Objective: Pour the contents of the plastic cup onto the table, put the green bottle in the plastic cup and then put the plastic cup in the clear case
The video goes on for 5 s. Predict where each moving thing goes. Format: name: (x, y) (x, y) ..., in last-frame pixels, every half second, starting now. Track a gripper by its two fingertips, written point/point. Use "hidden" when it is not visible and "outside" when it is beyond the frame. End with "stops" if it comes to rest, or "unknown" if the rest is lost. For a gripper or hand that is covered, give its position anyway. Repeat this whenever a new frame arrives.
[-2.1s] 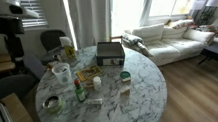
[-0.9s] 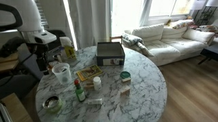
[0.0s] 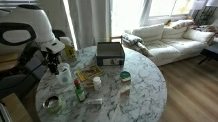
translucent plastic cup: (62, 74) (62, 74) (62, 74) (62, 74) (63, 74) (63, 74) (62, 71) (61, 64) (59, 64) (57, 65) (60, 61)
white coffee pod with dark lid: (64, 71) (64, 71) (64, 71) (64, 71) (64, 71) (64, 71) (64, 69) (62, 63) (59, 63) (57, 63) (60, 61)
white coffee pod with dark lid: (64, 79) (64, 79) (64, 79) (64, 79) (65, 79) (65, 79) (66, 76) (65, 69) (64, 68) (63, 68) (67, 65)
gripper: (58, 74)/(58, 65) (60, 74)/(59, 64) (60, 73)/(59, 63) (62, 75)/(62, 65) (61, 77)/(61, 71) (61, 76)/(61, 76) (61, 71)/(61, 70) (60, 58)/(59, 58) (58, 59)/(58, 59) (55, 57)/(55, 58) (59, 53)/(59, 54)

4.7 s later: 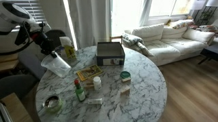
translucent plastic cup: (57, 65) (61, 60) (63, 49) (65, 41) (67, 34) (67, 40) (67, 47) (64, 56) (60, 63) (57, 68) (57, 70)
white coffee pod with dark lid: (57, 63) (62, 59) (63, 49) (65, 43) (61, 59) (47, 91) (35, 119) stops
white coffee pod with dark lid: (63, 68) (68, 63) (71, 51) (70, 42) (60, 52) hidden hidden hidden hidden hidden hidden
gripper: (56, 57)/(56, 57) (60, 50)/(60, 51) (59, 39)/(59, 40) (60, 32)/(60, 33) (60, 27)/(60, 28) (61, 32)/(61, 33) (64, 37)/(64, 37) (64, 46)/(63, 47) (60, 55)/(60, 55) (58, 62)/(58, 62) (60, 68)/(59, 68)

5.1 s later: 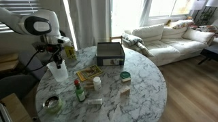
green bottle with red cap: (79, 91) (79, 91) (79, 91) (79, 91) (79, 91) (79, 91) (79, 91) (79, 91) (80, 90) (77, 83) (68, 71)
gripper: (60, 68)/(59, 68) (60, 70)/(60, 70) (61, 74)/(60, 72) (63, 67)/(62, 64) (62, 67)/(62, 62) (70, 81)/(73, 73) (75, 88)/(78, 79) (76, 89)/(78, 81) (77, 88)/(78, 84) (76, 81)/(77, 78) (64, 65)/(64, 63)

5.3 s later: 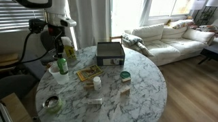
green bottle with red cap: (62, 63) (60, 65) (58, 66) (57, 68) (58, 71) (59, 74) (63, 73) stops
gripper: (60, 58)/(59, 56) (52, 50)/(50, 48) (52, 56)/(50, 54) (59, 63)/(56, 61) (59, 66)/(56, 64) (60, 66)/(54, 62) (62, 66)/(56, 61) (63, 72)/(58, 66) (62, 76)/(57, 69) (62, 76)/(58, 70) (59, 77)/(57, 73)

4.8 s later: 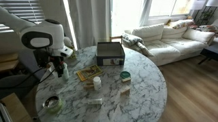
translucent plastic cup: (60, 74) (60, 74) (60, 71) (60, 64) (58, 53) (57, 45) (59, 46) (63, 48) (66, 53) (68, 57) (68, 58)
green bottle with red cap: (64, 73) (63, 72) (64, 70) (63, 63) (61, 52) (60, 45) (61, 46) (63, 49) (66, 53) (68, 56) (69, 55)
gripper: (60, 77)/(57, 72) (59, 75)/(59, 74) (61, 72)/(60, 72) (60, 65)/(60, 65) (60, 52)/(59, 51) (59, 45)/(59, 45) (62, 45)/(61, 45) (66, 48)/(65, 47) (69, 53)/(69, 53) (68, 54)/(67, 54) (70, 50)/(66, 47)

